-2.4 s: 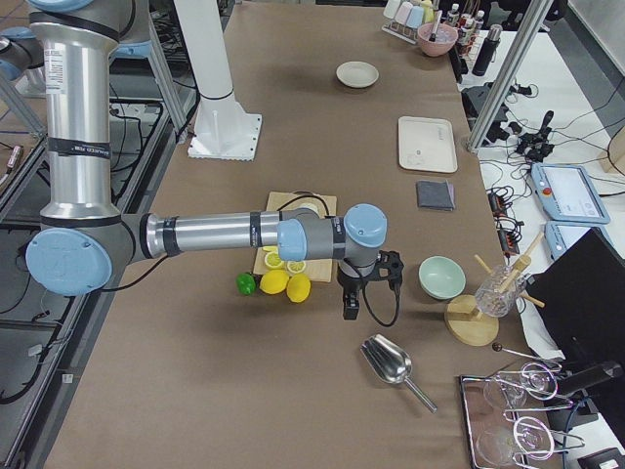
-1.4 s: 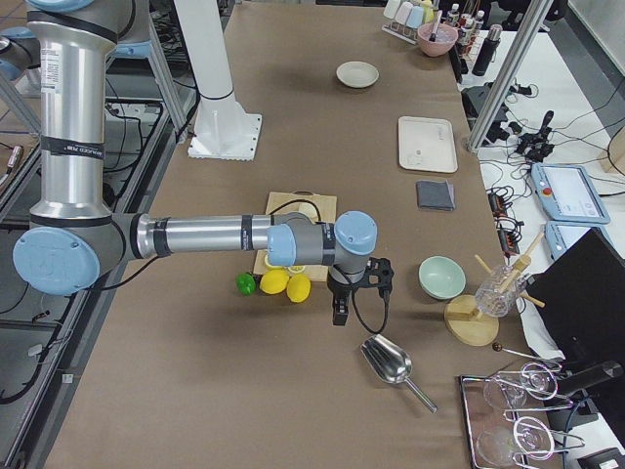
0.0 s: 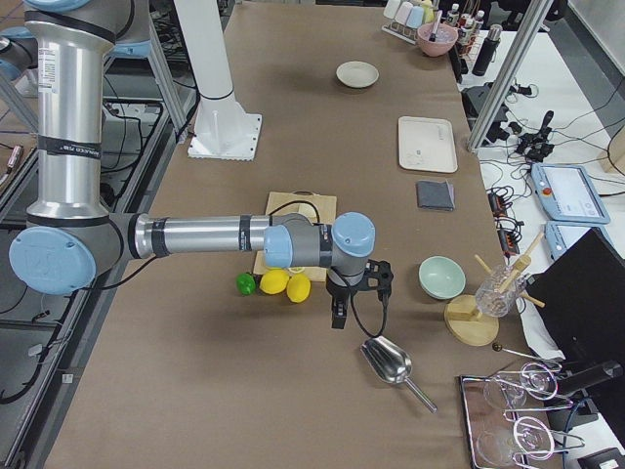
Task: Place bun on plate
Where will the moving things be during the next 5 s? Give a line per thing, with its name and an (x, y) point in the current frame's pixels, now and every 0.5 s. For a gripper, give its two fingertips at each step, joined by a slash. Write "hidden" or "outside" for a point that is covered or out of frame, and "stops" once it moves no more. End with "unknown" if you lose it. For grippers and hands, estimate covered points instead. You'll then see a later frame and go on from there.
round cream plate: (357, 74) (357, 74) (357, 74) (357, 74) (357, 74) (357, 74) (356, 74) (353, 89) (350, 106) (348, 120) (345, 132)
robot's left gripper: outside outside (356, 19)/(354, 26) (356, 41)/(354, 48) (355, 53)/(354, 59) (354, 60)/(353, 65) (353, 64)/(352, 65) (355, 63)/(355, 64) (349, 87)/(349, 87) (341, 111)/(341, 112) (339, 119)/(340, 120)
robot's right gripper: (338, 290)/(336, 322) (337, 287)/(336, 319) (340, 266)/(340, 299) (342, 256)/(344, 288) (341, 256)/(343, 288) (341, 257)/(343, 289) (339, 256)/(342, 287) (341, 226)/(344, 255) (338, 190)/(340, 214) (325, 177)/(325, 198) (315, 181)/(315, 201)

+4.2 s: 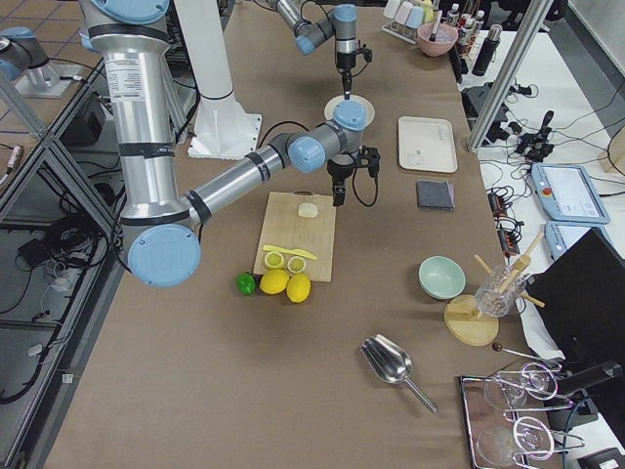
round cream plate: (350, 111) (347, 124) (345, 136) stops
small pale bun: (308, 210) (308, 210) (308, 210) (308, 210) (308, 210) (308, 210) (308, 210) (313, 197) (322, 176) (330, 159) (334, 149)
robot's left gripper: (345, 98)/(345, 98) (340, 115)/(341, 116) (339, 120)/(339, 120) (338, 121)/(339, 123) (344, 115)/(342, 121) (350, 110)/(347, 117) (350, 109)/(349, 116) (351, 108)/(351, 116) (353, 104)/(352, 110) (362, 89)/(363, 95) (365, 54)/(364, 59)
robot's right gripper: (335, 182)/(336, 205) (320, 177)/(321, 198) (313, 185)/(314, 205) (313, 192)/(313, 212) (314, 194)/(313, 214) (309, 197)/(308, 216) (306, 203)/(306, 219) (308, 207)/(308, 211) (320, 177)/(320, 180) (334, 147)/(334, 149) (338, 139)/(338, 141)

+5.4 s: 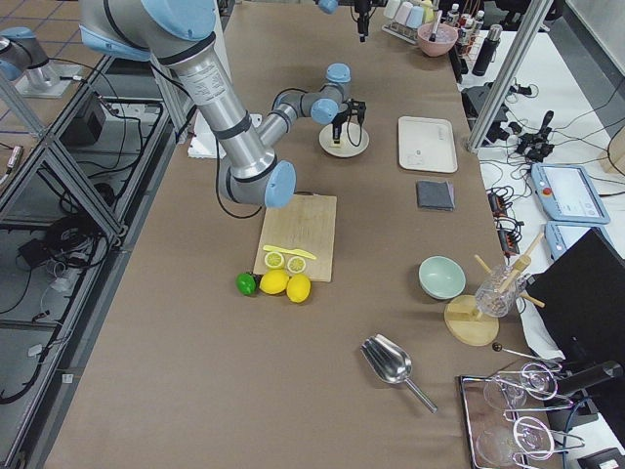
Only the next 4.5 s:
robot's left gripper: (363, 36)/(359, 41) (363, 32)/(360, 38) (364, 30)/(361, 36) (368, 9)/(364, 16) outside/(355, 5) outside outside outside outside outside
robot's right gripper: (336, 141)/(336, 143) (336, 140)/(335, 146) (340, 132)/(338, 148) (358, 160)/(359, 181) (366, 220)/(371, 246) (358, 249)/(366, 277) (357, 251)/(365, 279) (357, 252)/(365, 280) (355, 254)/(363, 282) (356, 268)/(365, 297)

